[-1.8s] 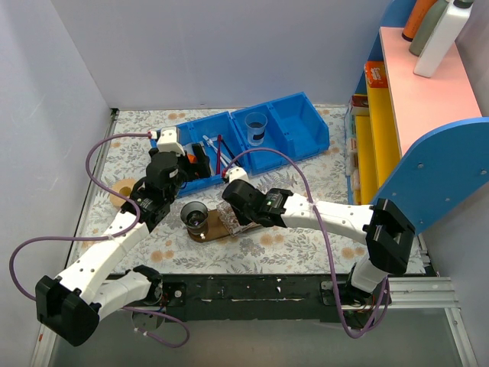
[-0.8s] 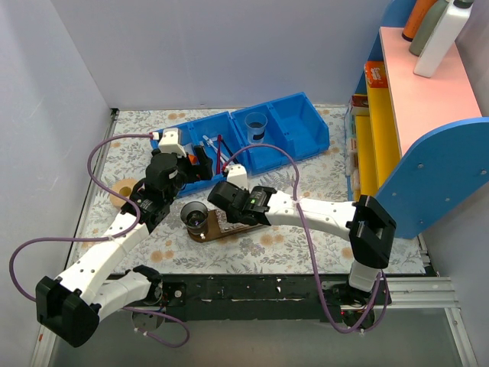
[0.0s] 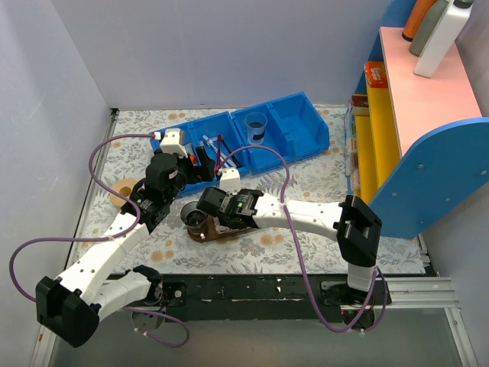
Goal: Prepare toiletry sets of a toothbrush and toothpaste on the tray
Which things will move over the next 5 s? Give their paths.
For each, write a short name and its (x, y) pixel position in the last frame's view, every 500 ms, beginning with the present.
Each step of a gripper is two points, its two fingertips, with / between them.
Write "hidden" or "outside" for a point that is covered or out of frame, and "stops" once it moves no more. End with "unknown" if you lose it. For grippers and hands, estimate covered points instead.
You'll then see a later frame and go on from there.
robot's left gripper: (187, 161)/(214, 160) (187, 162)/(214, 161) (186, 161)/(213, 160) (181, 161)/(209, 159) (176, 162)/(204, 159) stops
robot's right gripper: (229, 215)/(231, 215) (227, 215)/(233, 214) (225, 216)/(235, 214) (231, 211)/(242, 209) (253, 169)/(266, 167) (257, 123)/(270, 121) (268, 108)/(279, 108) (265, 125)/(273, 125) (265, 122)/(272, 123) (262, 124)/(268, 126) (263, 125)/(267, 127)

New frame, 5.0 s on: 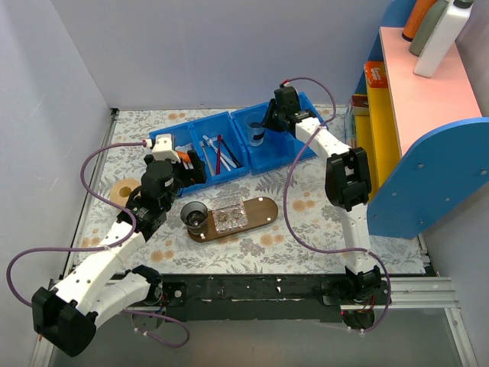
clear cup: (256, 128) (257, 132) (261, 135) (263, 140) (261, 150) (264, 154) (266, 158) (266, 165) (268, 176) (272, 193) (273, 202)
robot's left gripper: (175, 164)/(203, 161) (175, 164)/(203, 161) (175, 164)/(203, 161) (179, 164)/(206, 162) (216, 156)/(238, 150) (238, 168)/(260, 163) (247, 164)/(264, 159) (257, 165)/(259, 165) (258, 175)/(260, 175) (267, 183)/(268, 184) (267, 191)/(268, 192)
robot's right gripper: (263, 125)/(267, 127) (268, 129)/(268, 129) (272, 131)/(272, 131) (275, 127)/(275, 127) (270, 143)/(270, 143) (276, 147)/(276, 147) (280, 154)/(280, 154) (278, 159)/(278, 159) (273, 160)/(282, 160) (279, 170)/(288, 167) (278, 188)/(282, 185)

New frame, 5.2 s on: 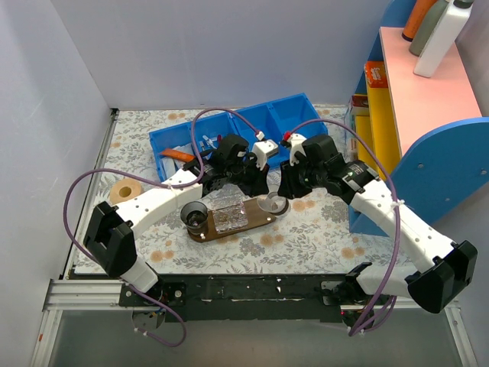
clear cup: (273, 203) (270, 209) (277, 210) (270, 205) (263, 207) (256, 207) (256, 205) stops
robot's left gripper: (268, 191)/(269, 192) (266, 195)/(267, 196) (266, 173)/(281, 187) (230, 147)/(257, 158) (208, 147)/(237, 152) (201, 146)/(230, 149) stops
robot's right gripper: (278, 193)/(282, 191) (280, 196)/(280, 196) (288, 201)/(288, 201) (282, 197)/(282, 197) (276, 200)/(276, 200) (269, 201)/(269, 201) (269, 199)/(269, 199) (269, 199)/(269, 199) (267, 198)/(270, 198) (264, 195)/(272, 197) (265, 192)/(277, 193)

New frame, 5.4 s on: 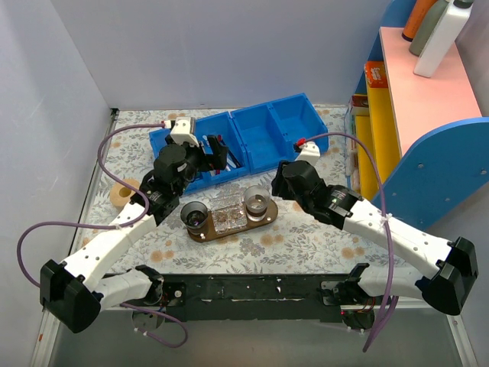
robot's left gripper: (200, 146)/(227, 147) (196, 145)/(223, 144) (177, 157)/(202, 148) (174, 167)/(186, 162) (179, 165)/(191, 161) (177, 171)/(186, 168) (178, 175)/(187, 172) (180, 179)/(188, 176) (180, 179)/(188, 176) (180, 178)/(186, 175) (178, 170)/(185, 167)
robot's right gripper: (273, 182)/(286, 183) (276, 174)/(289, 174) (273, 171)/(284, 168) (278, 169)/(289, 166) (279, 168)/(290, 165) (278, 169)/(289, 167) (279, 170)/(289, 168) (278, 175)/(289, 172) (278, 176)/(288, 174) stops

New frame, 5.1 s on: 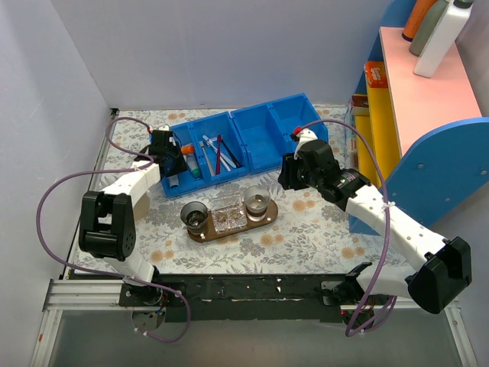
white toothpaste tube with red cap: hidden (175, 157) (177, 156) (180, 154) (179, 152) (180, 150) (182, 149) (183, 150) hidden hidden hidden
robot's left gripper: (178, 170)/(184, 167) (176, 165)/(183, 163) (175, 164)/(182, 162) (173, 157)/(179, 155) (171, 154)/(177, 152) (170, 151)/(176, 150) (172, 151)/(179, 150) (174, 153)/(181, 152) (175, 155)/(182, 153) (177, 153)/(184, 152) (174, 156)/(185, 154)
robot's right gripper: (279, 179)/(289, 177) (279, 179)/(288, 177) (279, 179)/(288, 177) (277, 176)/(286, 174) (250, 162)/(258, 158) (216, 162)/(222, 155) (198, 160)/(204, 151) (186, 159)/(190, 149) (183, 157)/(186, 146) (183, 155)/(186, 144) (185, 155)/(187, 151)

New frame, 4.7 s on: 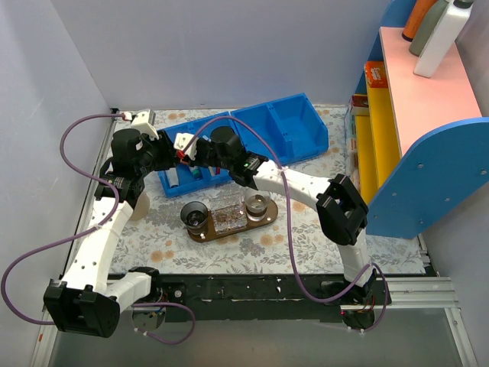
white toothpaste tube with red cap: hidden hidden hidden (200, 156) (208, 155) (213, 156) (217, 156) (222, 151) (217, 141) (217, 150) (225, 151)
robot's left gripper: (177, 152)/(183, 151) (168, 157)/(190, 152) (171, 155)/(195, 147) (185, 155)/(203, 143) (202, 162)/(216, 152) (212, 165)/(222, 160) (215, 163)/(220, 161) (214, 161)/(219, 158) (208, 148)/(214, 146) (207, 158)/(213, 160) (212, 160)/(218, 165)
robot's right gripper: (184, 153)/(185, 148) (192, 152)/(193, 147) (201, 151)/(203, 146) (211, 154)/(212, 150) (214, 153)/(216, 148) (216, 156)/(217, 152) (217, 160)/(218, 155) (217, 162)/(221, 149) (235, 158)/(245, 143) (249, 136)/(259, 128) (252, 136)/(255, 136)

